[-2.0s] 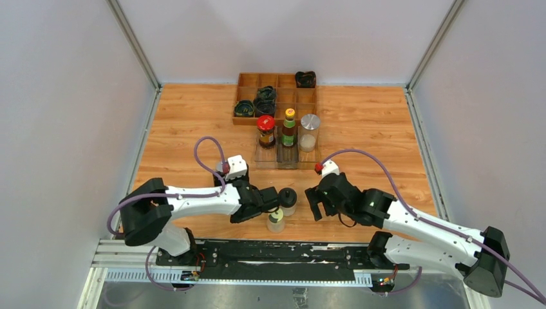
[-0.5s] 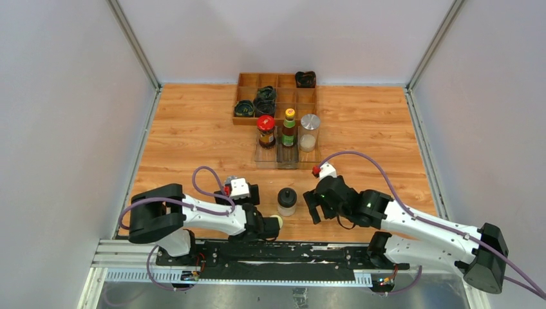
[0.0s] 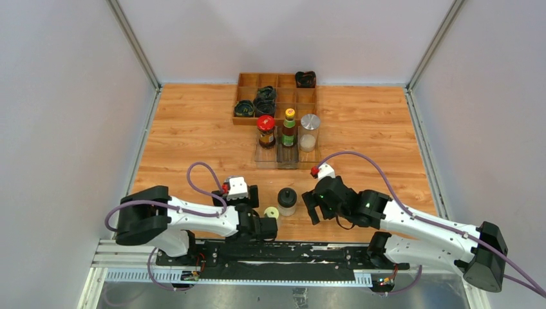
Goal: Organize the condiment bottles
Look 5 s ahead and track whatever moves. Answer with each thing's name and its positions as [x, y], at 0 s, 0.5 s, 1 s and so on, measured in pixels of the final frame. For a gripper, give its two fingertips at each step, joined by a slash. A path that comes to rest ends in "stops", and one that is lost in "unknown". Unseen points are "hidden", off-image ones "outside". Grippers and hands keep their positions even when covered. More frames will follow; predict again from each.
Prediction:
silver-lid shaker with blue label: hidden hidden [235, 191] [235, 191] [235, 191] [235, 191] [235, 191] [236, 191] [237, 191] [242, 184] [248, 171]
robot's left gripper: [222, 189]/[247, 185] [229, 173]/[259, 171] [222, 156]/[253, 157] [218, 155]/[246, 161] [223, 176]/[248, 186] [221, 180]/[246, 190] [223, 179]/[245, 188] [225, 181]/[244, 188] [227, 181]/[242, 186] [230, 173]/[246, 178] [238, 159]/[254, 164]

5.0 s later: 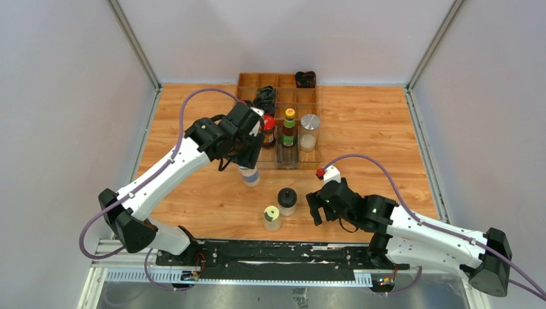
silver-lid shaker with blue label: [248, 170] [252, 161] [255, 157] [260, 152] [262, 148] [263, 143] [264, 141] [265, 143] stops
robot's left gripper: [238, 158]/[254, 163] [243, 148]/[259, 154] [246, 142]/[262, 148] [250, 137]/[266, 143] [254, 133]/[270, 139] [254, 129]/[270, 134] [256, 126]/[272, 131] [258, 129]/[273, 134] [259, 130]/[274, 135] [259, 135]/[274, 140] [259, 135]/[274, 140]
robot's right gripper: [311, 212]/[333, 201] [314, 209]/[336, 198] [316, 206]/[338, 195] stops

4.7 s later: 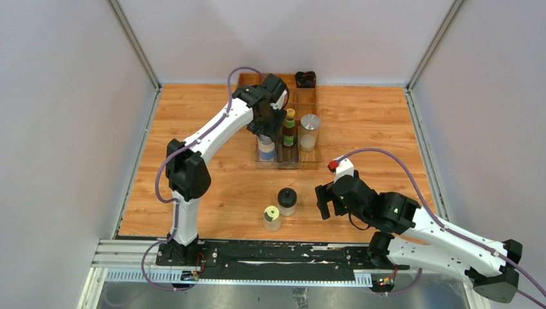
robot's left gripper: [260, 135]/[274, 140] [257, 135]/[275, 141] [250, 129]/[270, 135] [228, 145]/[254, 150] [224, 155]/[251, 159] [221, 159]/[248, 163] [221, 161]/[247, 165] [219, 162]/[246, 166] [220, 162]/[246, 166] [218, 161]/[245, 165] [216, 154]/[243, 157]
robot's right gripper: [318, 203]/[341, 193] [317, 203]/[340, 192] [317, 203]/[340, 192] [311, 202]/[333, 190] [295, 203]/[316, 188] [276, 215]/[294, 196] [269, 229]/[284, 209] [256, 227]/[269, 207] [257, 219]/[272, 201] [259, 212]/[275, 196] [262, 220]/[277, 204]

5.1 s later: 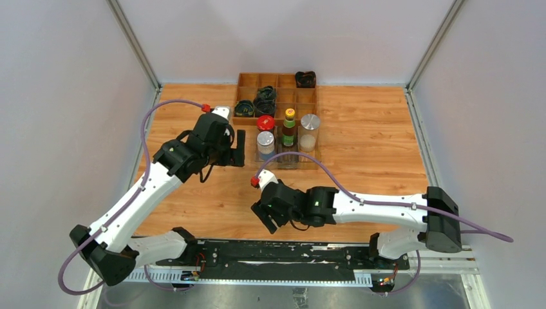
yellow-lid spice jar: [272, 219] [272, 219] hidden hidden [270, 219] [268, 218] hidden [255, 192] [274, 173] [293, 155] [328, 150]
robot's left gripper: [216, 154]/[244, 156] [217, 158]/[244, 160] [216, 157]/[243, 160] [216, 158]/[243, 160] [216, 159]/[243, 161] [217, 159]/[243, 162] [216, 159]/[243, 162] [216, 163]/[243, 166] stops
robot's right gripper: [263, 222]/[278, 206] [263, 223]/[277, 208] [265, 224]/[277, 210] [265, 223]/[276, 210] [265, 220]/[274, 210] [261, 215]/[270, 205] [259, 208]/[268, 197] [253, 192]/[263, 181] [265, 168]/[275, 158] [291, 151]/[302, 144] [324, 146]/[337, 141]

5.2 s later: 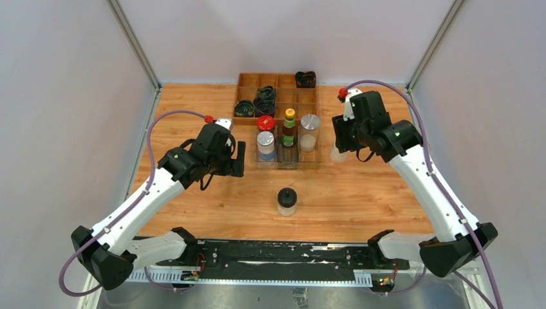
yellow-lid spice jar: [340, 149] [343, 141] [331, 136] [315, 136] [297, 138] [290, 141] [291, 146] [289, 146] [287, 147] [287, 149] [287, 151]
robot's right gripper: [337, 144]/[349, 140] [342, 132]/[354, 129] [331, 128]/[343, 126] [310, 129]/[321, 126] [294, 130]/[305, 126] [284, 134]/[295, 128] [285, 140]/[295, 135] [284, 142]/[294, 136] [282, 142]/[292, 136] [281, 146]/[291, 140] [282, 149]/[291, 144]

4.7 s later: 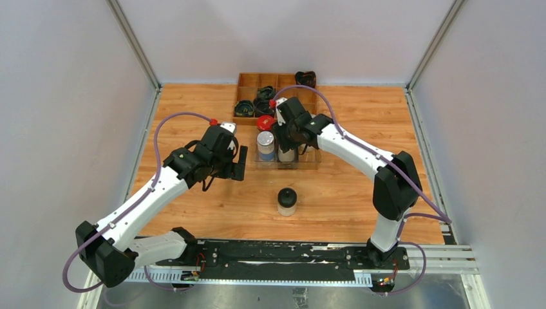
robot's right gripper: [281, 147]/[291, 142] [282, 150]/[292, 145] [282, 152]/[292, 147] [281, 152]/[292, 147] [282, 157]/[296, 150] [288, 160]/[302, 153] [302, 178]/[317, 171] [310, 204]/[325, 196] [302, 224]/[320, 211] [281, 216]/[301, 203] [278, 208]/[298, 196]

